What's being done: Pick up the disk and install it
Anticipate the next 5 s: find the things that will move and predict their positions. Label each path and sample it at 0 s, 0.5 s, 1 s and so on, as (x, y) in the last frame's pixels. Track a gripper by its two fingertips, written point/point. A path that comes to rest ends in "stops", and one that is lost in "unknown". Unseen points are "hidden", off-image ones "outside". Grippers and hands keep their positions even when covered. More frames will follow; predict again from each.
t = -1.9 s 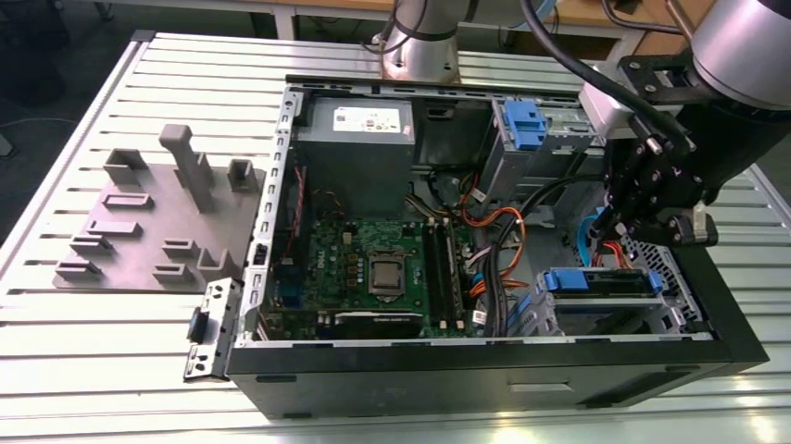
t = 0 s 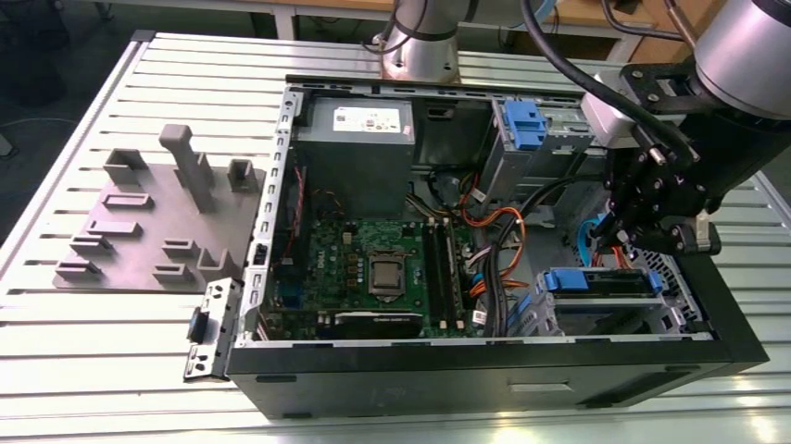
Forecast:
gripper: (607, 236)/(610, 242) (608, 238)/(611, 244) (610, 245)/(613, 251) (610, 251)/(612, 257) (609, 256)/(612, 262) (610, 259)/(613, 265) (612, 263)/(614, 269) (612, 264)/(614, 270) stops

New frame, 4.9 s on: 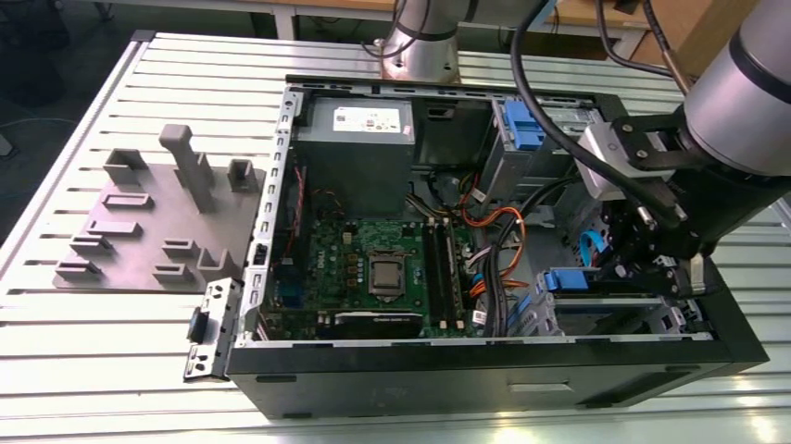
gripper: (607, 268)/(610, 274) (606, 268)/(609, 274) (605, 270)/(607, 276) (605, 270)/(607, 276) (606, 263)/(612, 276) (613, 255)/(619, 269) (616, 260)/(617, 264) (616, 261)/(617, 262) (625, 253)/(625, 254) stops

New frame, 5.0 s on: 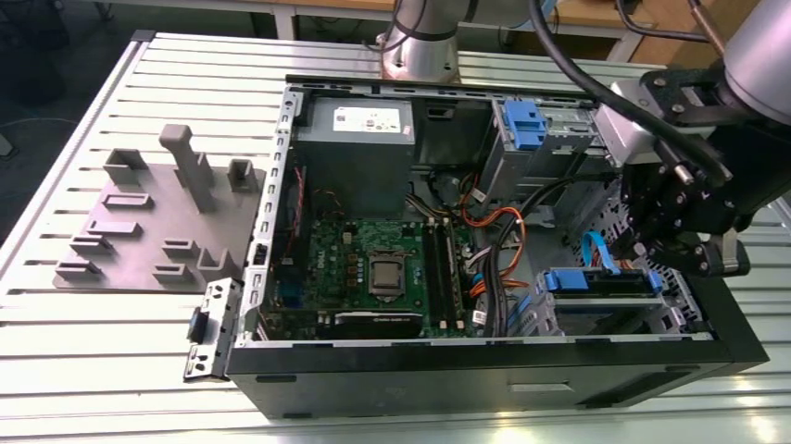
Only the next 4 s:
gripper: (626, 251)/(627, 252) (637, 240)/(637, 241) (635, 240)/(636, 240) (619, 233)/(619, 234) (585, 220)/(585, 220) (536, 198)/(536, 199) (476, 167)/(476, 168) (425, 137)/(424, 137) (393, 116)/(393, 116)

